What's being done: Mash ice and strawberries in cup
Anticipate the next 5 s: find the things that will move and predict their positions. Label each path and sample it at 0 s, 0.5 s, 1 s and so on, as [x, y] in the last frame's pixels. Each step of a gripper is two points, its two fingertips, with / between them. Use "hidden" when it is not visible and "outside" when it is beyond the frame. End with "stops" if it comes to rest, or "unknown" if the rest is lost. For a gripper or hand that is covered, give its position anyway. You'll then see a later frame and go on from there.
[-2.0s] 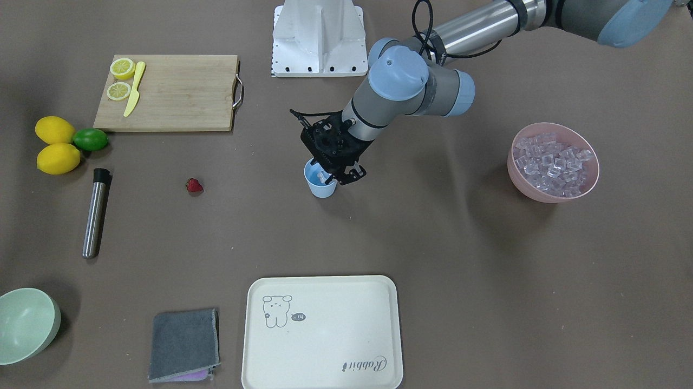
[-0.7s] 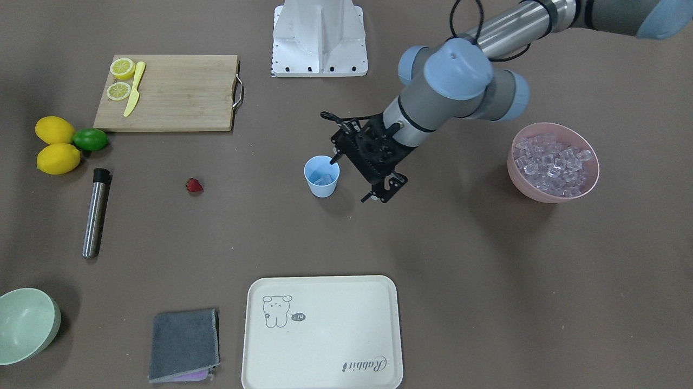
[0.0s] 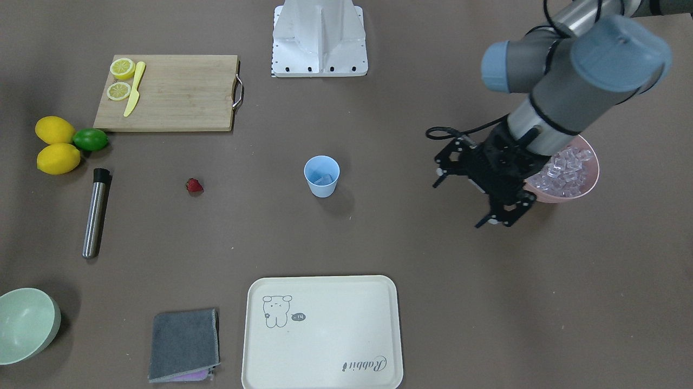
robot's left gripper: [536, 218]/[493, 182] [659, 214]/[604, 183] outside/[686, 181] outside/[692, 180] outside/[692, 181] outside/[692, 181] outside outside outside stops
robot's right gripper: outside outside [54, 194]/[3, 199] [139, 188]/[93, 193] [184, 178]/[142, 180] [201, 176]/[162, 176] [210, 178]/[172, 176] [209, 183]/[173, 181] [211, 184]/[178, 183] [210, 186]/[182, 185] [206, 187]/[190, 186]

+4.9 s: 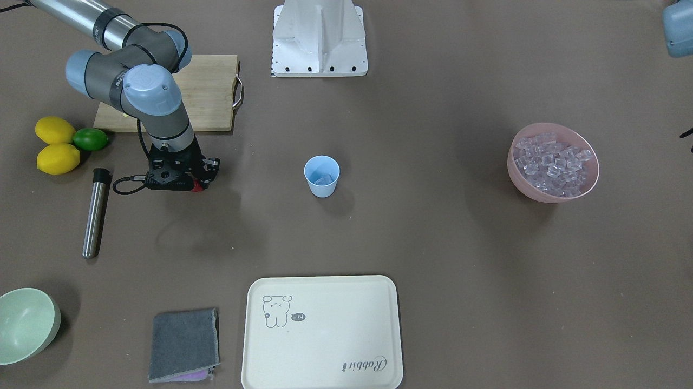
red strawberry: [195, 185] [190, 187] [210, 182] [245, 171] [281, 161] [297, 159] [308, 159] [319, 159] [324, 165] [325, 173] [324, 173]
robot's left gripper: outside outside outside outside outside/[680, 167] stops
robot's right gripper: [206, 186]/[190, 186] [200, 190]/[183, 190] [220, 187]/[202, 188] [268, 173]/[250, 177] [303, 158]/[287, 164] [319, 158]/[303, 164] [330, 156]/[315, 162] [332, 157]/[317, 164] [331, 161]/[316, 168] [336, 159]/[307, 173] [328, 161]/[291, 181]

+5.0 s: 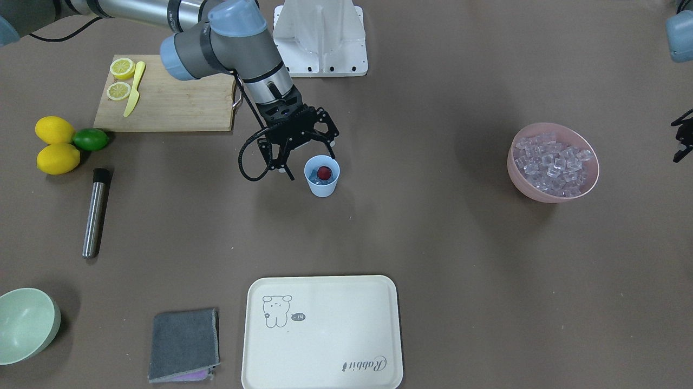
steel muddler with black tip: [95, 213] [95, 213] [95, 213] [95, 213] [95, 213] [95, 213] [95, 213] [95, 213] [89, 216] [81, 220] [82, 222]
robot's left gripper: outside/[681, 162] outside outside outside outside outside outside outside outside outside outside
robot's right gripper: [324, 163]/[287, 183] [254, 192]/[213, 209] [173, 218]/[130, 226] [121, 234]/[78, 235] [101, 230]/[59, 230] [106, 233]/[63, 234] [108, 240]/[71, 241] [108, 240]/[76, 240] [102, 240]/[87, 241] [94, 244]/[81, 244] [71, 254]/[56, 255]

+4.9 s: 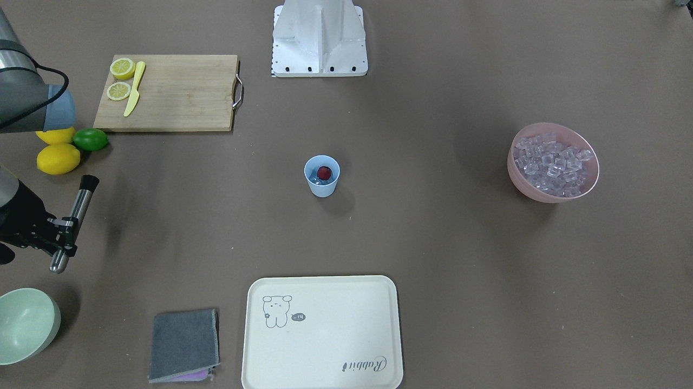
steel muddler with black tip: [74, 224] [119, 216] [164, 208] [209, 200] [234, 182] [254, 168] [268, 168] [282, 168] [295, 166] [305, 153] [309, 149]
robot's right gripper: [75, 253]/[60, 253] [55, 255]/[37, 256] [102, 242]/[82, 245] [202, 210]/[183, 215] [233, 177]/[215, 182] [248, 162]/[230, 166] [255, 163]/[238, 166] [282, 165]/[265, 167] [297, 159]/[281, 161] [309, 145]/[293, 147] [314, 134]/[299, 136]

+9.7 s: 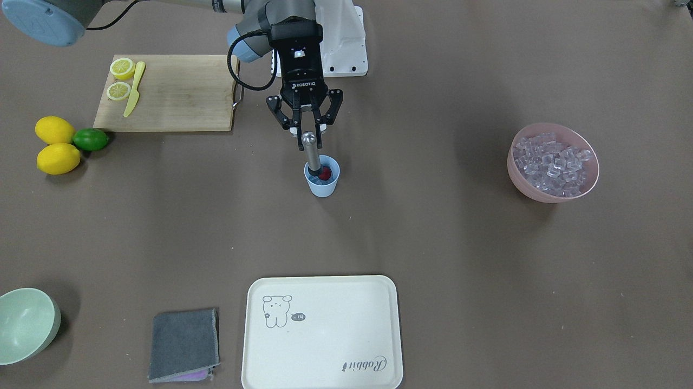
steel muddler with black tip: [312, 155] [315, 159] [318, 163] [306, 164] [290, 163] [274, 162] [210, 183] [144, 205] [103, 217] [96, 218] [89, 218]
robot's right gripper: [318, 149]/[303, 151] [323, 156]/[308, 157] [325, 162]/[311, 163] [326, 160]/[312, 162] [311, 155]/[296, 157] [280, 159]/[264, 162] [227, 203]/[211, 207] [151, 231]/[137, 233] [80, 249]/[67, 250] [76, 247]/[65, 247] [85, 245]/[74, 246]

